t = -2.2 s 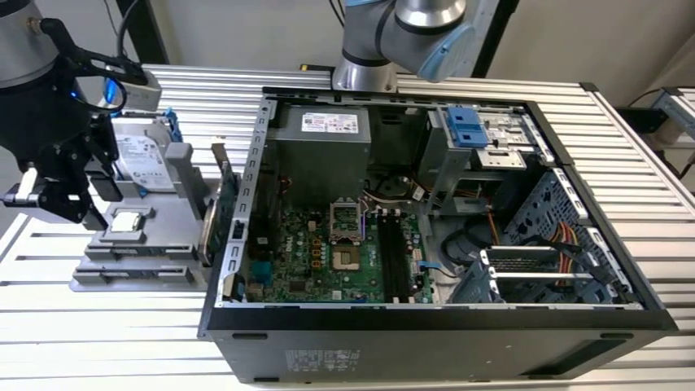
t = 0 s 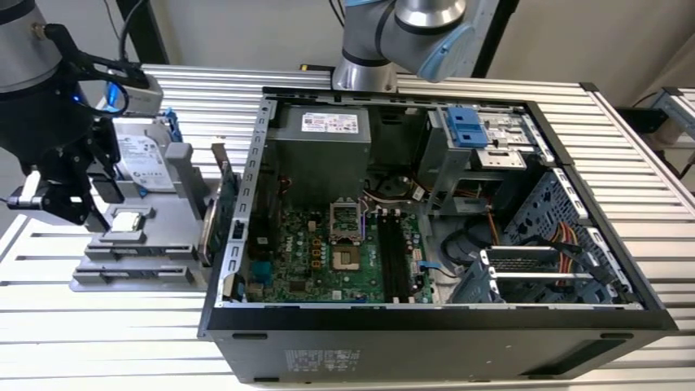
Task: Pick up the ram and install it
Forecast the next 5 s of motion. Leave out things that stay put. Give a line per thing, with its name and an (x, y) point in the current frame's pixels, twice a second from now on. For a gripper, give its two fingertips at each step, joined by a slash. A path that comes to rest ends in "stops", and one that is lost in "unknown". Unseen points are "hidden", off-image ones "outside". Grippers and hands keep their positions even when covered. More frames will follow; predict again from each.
gripper: (118, 180)/(87, 239) (119, 181)/(88, 240) (120, 183)/(90, 242) (121, 185)/(91, 243) (122, 186)/(93, 244) (123, 187)/(93, 245) (123, 188)/(94, 246) (124, 189)/(95, 247) (124, 191)/(96, 249) stops

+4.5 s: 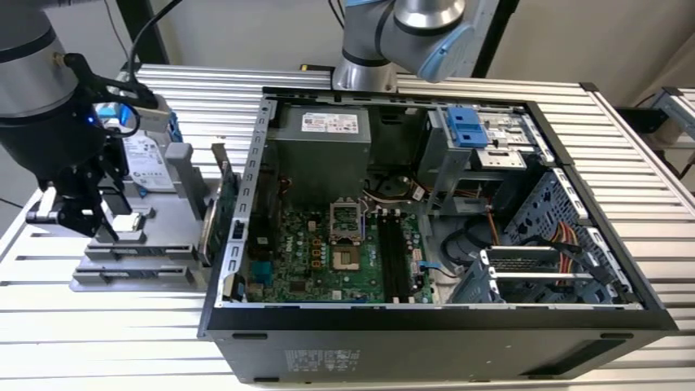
gripper: (125, 192)/(97, 250) (127, 195)/(99, 252) (127, 196)/(99, 253) (127, 197)/(99, 254) (127, 197)/(99, 254) (127, 197)/(99, 255) (128, 198)/(100, 256) (129, 200)/(102, 257) (130, 203)/(104, 260) stops

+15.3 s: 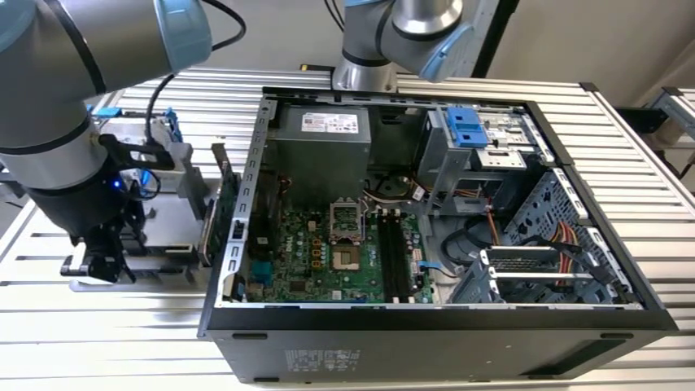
gripper: (140, 236)/(117, 293) (141, 239)/(119, 296) (141, 241)/(121, 297) (143, 242)/(123, 298) (144, 243)/(124, 299) (144, 243)/(124, 299) (144, 243)/(124, 299) (144, 243)/(124, 299) (144, 243)/(124, 299) (138, 274)/(138, 274) (138, 274)/(138, 274)

